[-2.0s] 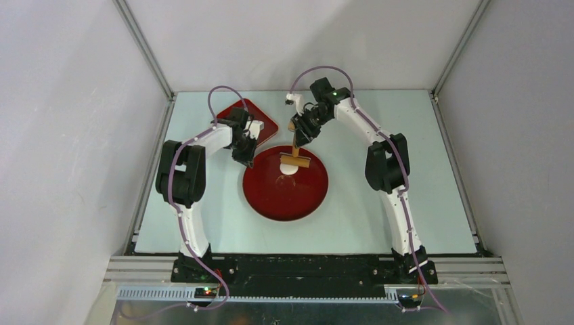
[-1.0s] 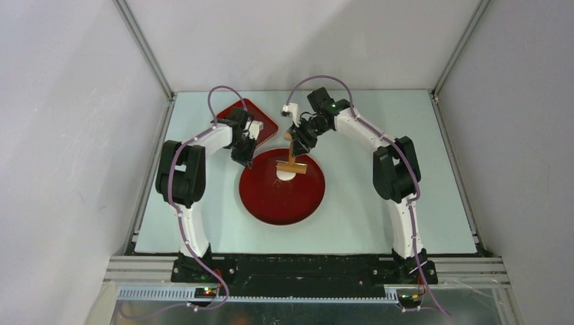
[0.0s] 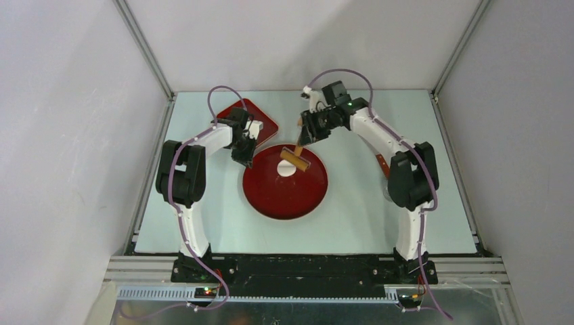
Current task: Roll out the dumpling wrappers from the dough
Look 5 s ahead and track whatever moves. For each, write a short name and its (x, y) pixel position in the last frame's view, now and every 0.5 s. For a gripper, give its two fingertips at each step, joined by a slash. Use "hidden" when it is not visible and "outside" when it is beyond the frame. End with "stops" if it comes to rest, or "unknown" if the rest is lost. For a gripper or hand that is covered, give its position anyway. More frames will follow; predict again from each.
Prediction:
wooden dough roller: (297, 151) (297, 156) (290, 161) (287, 163) (283, 168) (273, 191) (287, 170) (287, 164) (282, 158) (280, 156) (280, 161)
white dough piece: (286, 168) (286, 168) (284, 169) (282, 170) (280, 171) hidden (276, 171) stops
right gripper: (298, 144)/(303, 146) (299, 147)/(304, 150) (291, 150)/(297, 153) (286, 155)/(292, 158) (280, 164)/(287, 166) (271, 188)/(278, 190) (286, 165)/(294, 167) (284, 160)/(291, 160) (280, 154)/(287, 152) (279, 152)/(286, 151) (280, 158)/(287, 156)

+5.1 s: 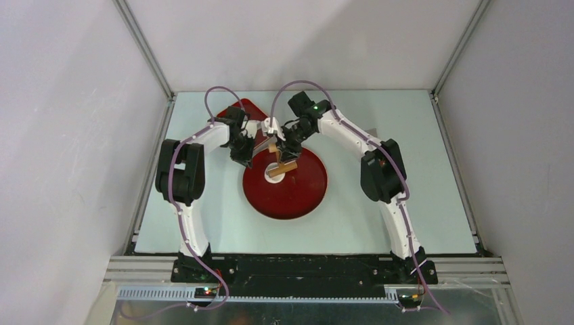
wooden dough roller: (280, 162) (287, 186) (275, 158) (272, 160) (275, 169) (276, 173) (276, 178) (277, 180) (278, 174) (278, 167) (285, 160)
white dough piece: (274, 173) (275, 175) (275, 175) (276, 174) (277, 180) (278, 182) (279, 184) (280, 184) (279, 182) (276, 176) (275, 173)
right gripper: (280, 159)/(287, 157) (286, 181)/(293, 178) (274, 154)/(281, 152) (271, 157)/(278, 155) (275, 168)/(282, 166) (276, 172)/(283, 171) (276, 178)/(283, 176) (277, 179)/(284, 177) (276, 171)/(283, 171) (274, 163)/(282, 164) (283, 157)/(290, 160)

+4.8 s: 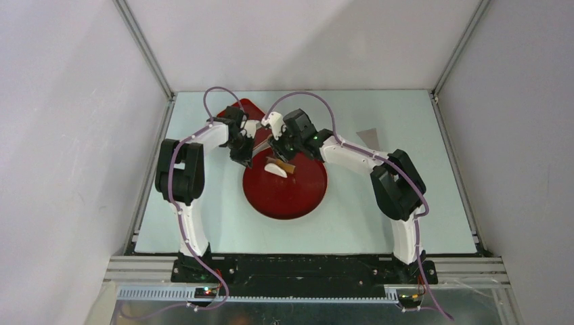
wooden dough roller: (281, 159) (290, 161) (291, 148) (286, 154) (284, 164) (302, 159) (295, 147) (272, 153) (282, 160) (304, 157) (296, 162)
right gripper: (278, 156)/(285, 159) (288, 158)/(295, 161) (288, 146)/(295, 149) (284, 148)/(291, 151) (284, 153)/(290, 155) (304, 149)/(309, 153) (296, 138)/(302, 141) (273, 142)/(279, 145) (286, 149)/(291, 153) (306, 148)/(311, 152) (295, 154)/(302, 157)

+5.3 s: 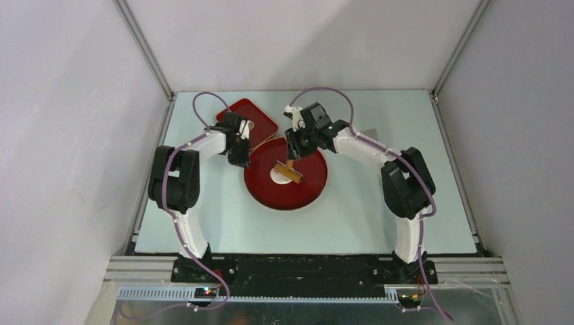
wooden dough roller: (290, 165) (297, 159) hidden hidden (278, 167) (280, 172) (282, 185) (285, 191) (286, 178) (287, 178) (288, 186)
white dough piece: (282, 174) (283, 174) (284, 174) (284, 176) (285, 178) (287, 181) (288, 185) stops
right gripper: (288, 158)/(295, 160) (303, 149)/(310, 152) (315, 139)/(322, 143) (299, 151)/(307, 154) (283, 163)/(291, 165) (279, 172)/(286, 172) (282, 186)/(289, 184) (285, 192)/(292, 190) (284, 177)/(291, 178) (285, 179)/(292, 181) (287, 189)/(294, 189)

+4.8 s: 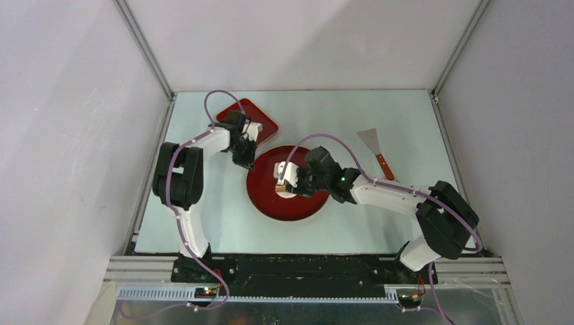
wooden dough roller: (288, 184) (287, 188) (285, 196) (289, 202) (288, 194) (284, 182) (287, 178) hidden hidden hidden hidden
white dough piece: (286, 187) (285, 186) (285, 186) (285, 188) (283, 189) (280, 186) (278, 186) stops
right gripper: (287, 187)/(294, 188) (287, 191)/(294, 191) (286, 198)/(293, 197) (288, 201)/(295, 200) (285, 192)/(292, 192) (281, 180)/(288, 182) (284, 177)/(291, 181) (285, 181)/(290, 185) (279, 185)/(284, 189) (271, 188)/(277, 193) (272, 182)/(277, 186)

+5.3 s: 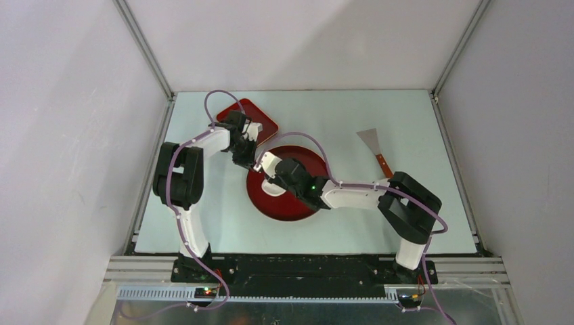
right gripper: (274, 178)/(279, 182) (263, 188)/(268, 193) (261, 188)/(267, 192) (265, 184)/(270, 188) (276, 176)/(281, 180) (276, 183)/(281, 187) (262, 187)/(267, 191) (258, 189)/(264, 192) (268, 196)/(275, 197) (273, 203)/(280, 203) (275, 205)/(283, 204)

